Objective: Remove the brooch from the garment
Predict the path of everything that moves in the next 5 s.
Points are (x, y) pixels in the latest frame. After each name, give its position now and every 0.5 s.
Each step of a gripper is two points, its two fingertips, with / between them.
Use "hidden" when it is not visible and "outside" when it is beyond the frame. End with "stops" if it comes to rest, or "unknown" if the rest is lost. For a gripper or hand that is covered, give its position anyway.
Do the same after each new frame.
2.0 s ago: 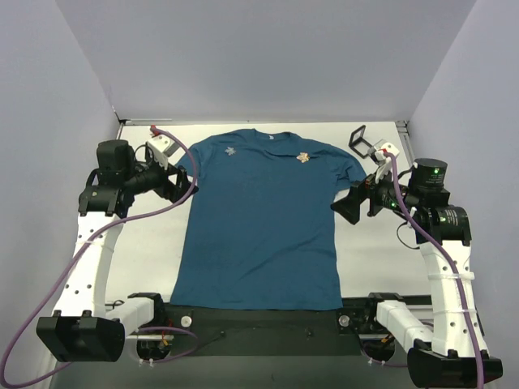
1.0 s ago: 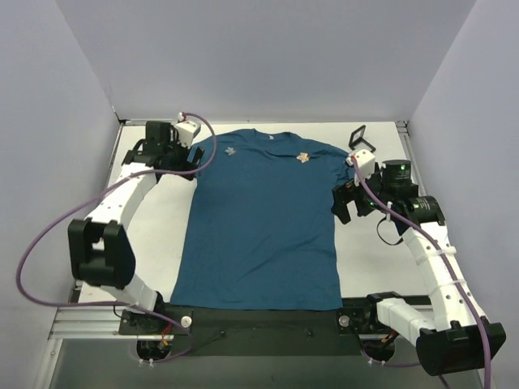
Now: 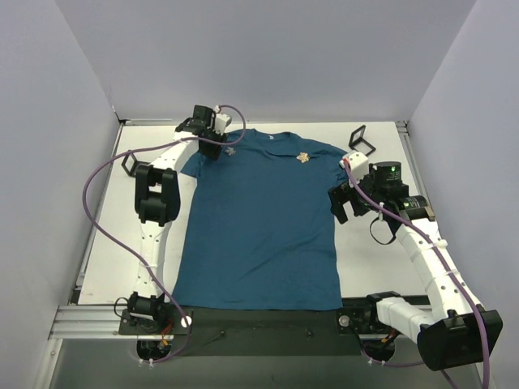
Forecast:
silvery-gold leaf brooch: (230, 151) (229, 151) (229, 151) (229, 151) (229, 151) hidden hidden (230, 161) hidden hidden hidden
robot's left gripper: (207, 153)/(218, 158) (209, 159)/(213, 161) (212, 161)/(212, 161) (211, 159)/(218, 162) (229, 137)/(242, 145) (223, 146)/(237, 153) (219, 146)/(234, 152) (212, 156)/(227, 169) (216, 171)/(226, 190) (227, 186)/(231, 208) (227, 200)/(227, 201)
robot's right gripper: (331, 210)/(354, 194) (331, 209)/(354, 194) (331, 209)/(354, 194) (330, 210)/(352, 194) (329, 210)/(352, 195) (329, 212)/(352, 196) (329, 212)/(352, 196) (316, 215)/(332, 195) (306, 210)/(318, 194) (303, 215)/(313, 199) (306, 210)/(309, 205)

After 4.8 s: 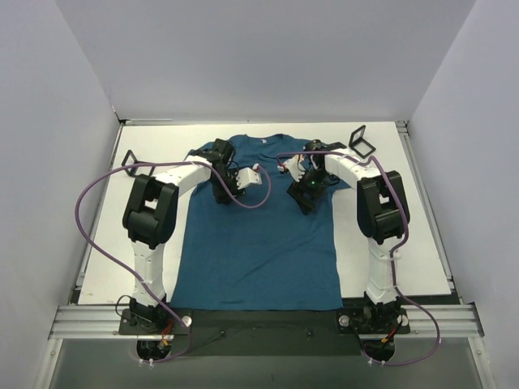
blue T-shirt: (262, 220) (265, 218) (270, 217) (272, 216) (272, 216) (268, 214) (266, 212) (268, 206) (268, 208) (268, 215) (268, 221)
gold leaf brooch: (298, 158) hidden hidden hidden hidden hidden hidden (307, 160) (306, 167) (302, 175) (298, 182)
robot's left gripper: (227, 194)/(229, 204) (227, 200)/(227, 200) (217, 193)/(219, 200) (214, 200)/(215, 221) (213, 199)/(213, 218) (212, 202)/(213, 214) (210, 204)/(210, 204) (210, 184)/(210, 184) (206, 218)/(206, 218) (203, 235)/(203, 235) (197, 191)/(204, 217)
robot's right gripper: (304, 213)/(311, 201) (310, 207)/(310, 207) (318, 198)/(318, 198) (316, 199)/(316, 199) (314, 199)/(314, 199) (314, 197)/(314, 197) (314, 197)/(314, 197) (324, 175)/(324, 175) (328, 227)/(328, 227) (332, 242)/(332, 242) (325, 215)/(328, 205)

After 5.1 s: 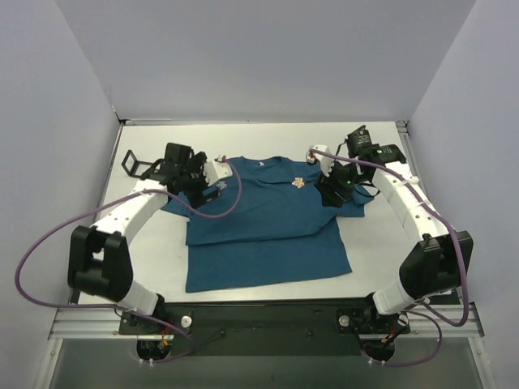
silvery-gold leaf brooch: (221, 185) hidden hidden hidden hidden (223, 182) (224, 182) (228, 185) (229, 181) stops
robot's left gripper: (198, 176)/(208, 201) (213, 169)/(225, 188) (216, 174)/(227, 189) (219, 179)/(226, 189) (216, 180)/(223, 186) (219, 180)/(226, 185) (226, 178)/(230, 182) (230, 181)/(232, 183) (230, 177)/(231, 181) stops
robot's right gripper: (322, 204)/(326, 193) (311, 204)/(318, 195) (311, 204)/(318, 195) (310, 204)/(316, 195) (306, 203)/(312, 193) (287, 186)/(291, 178) (262, 182)/(267, 171) (245, 181)/(249, 170) (247, 177)/(249, 166) (254, 171)/(254, 162) (249, 180)/(248, 168)

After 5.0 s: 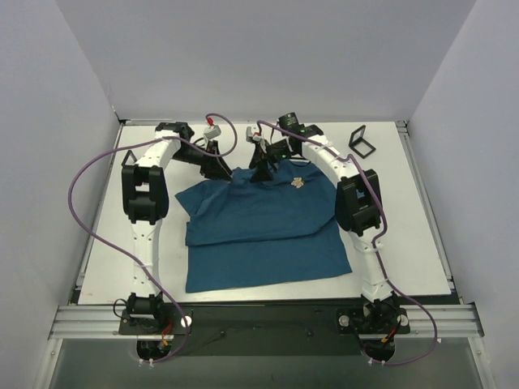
silvery-gold leaf brooch: (230, 181) (235, 189) (248, 187) (260, 185) (264, 188) (265, 189) (266, 190) (267, 189) (260, 194) (264, 197) (264, 198)
robot's left gripper: (233, 175)/(232, 179) (239, 183)/(238, 188) (256, 173)/(255, 180) (263, 178)/(261, 184) (268, 181)/(266, 186) (271, 183)/(269, 188) (271, 183)/(269, 187) (269, 180)/(267, 187) (250, 188)/(251, 195) (247, 193)/(252, 202) (252, 191)/(256, 200)
robot's right gripper: (249, 180)/(248, 168) (244, 182)/(243, 173) (259, 187)/(257, 180) (275, 181)/(272, 174) (268, 185)/(265, 178) (267, 186)/(264, 179) (266, 186)/(266, 184) (266, 186)/(266, 186) (262, 193)/(262, 193) (264, 197)/(264, 196) (266, 200)/(266, 199)

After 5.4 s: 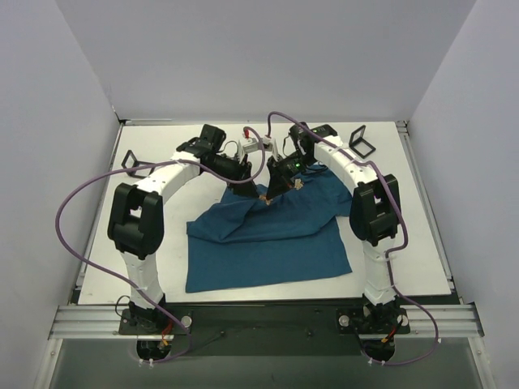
silvery-gold leaf brooch: (264, 199) (264, 200) (264, 200) (264, 200) (264, 200) (264, 198) (262, 189) (262, 185) stops
robot's left gripper: (258, 189)/(261, 197) (264, 190)/(265, 196) (264, 187)/(265, 193) (262, 190)/(263, 195) (263, 194)/(263, 194) (263, 196)/(263, 196) (259, 183)/(259, 183) (259, 183)/(259, 183) (257, 180)/(257, 180) stops
robot's right gripper: (265, 199)/(265, 199) (262, 206)/(262, 206) (264, 198)/(264, 198) (264, 198)/(264, 197) (263, 197)/(263, 197) (265, 195)/(266, 194) (269, 190)/(271, 188) (262, 178)/(263, 177) (263, 174)/(264, 173) (263, 185)/(263, 183) (261, 182)/(261, 181)

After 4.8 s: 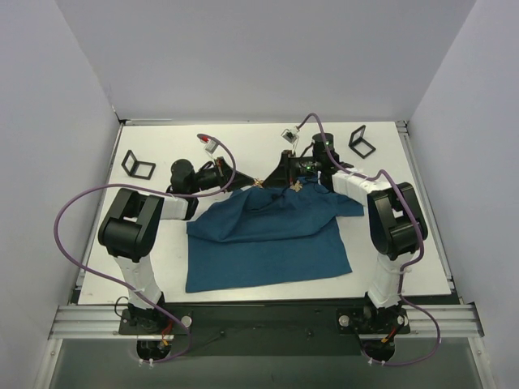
silvery-gold leaf brooch: (259, 183) (259, 182) (259, 183) (259, 183) (259, 184) (263, 188) (273, 194) stops
robot's left gripper: (255, 180)/(255, 180) (255, 179)/(255, 179) (255, 180)/(255, 180) (255, 178)/(255, 178) (255, 180)/(255, 180) (247, 173)/(250, 175) (236, 156)/(251, 168) (241, 167)/(258, 184) (243, 153)/(259, 174) (253, 169)/(265, 190) (260, 181)/(270, 202)
robot's right gripper: (262, 185)/(262, 184) (260, 179)/(260, 178) (260, 186)/(260, 185) (259, 180)/(259, 180) (260, 183)/(260, 183) (266, 184)/(266, 184) (274, 194)/(274, 194) stops

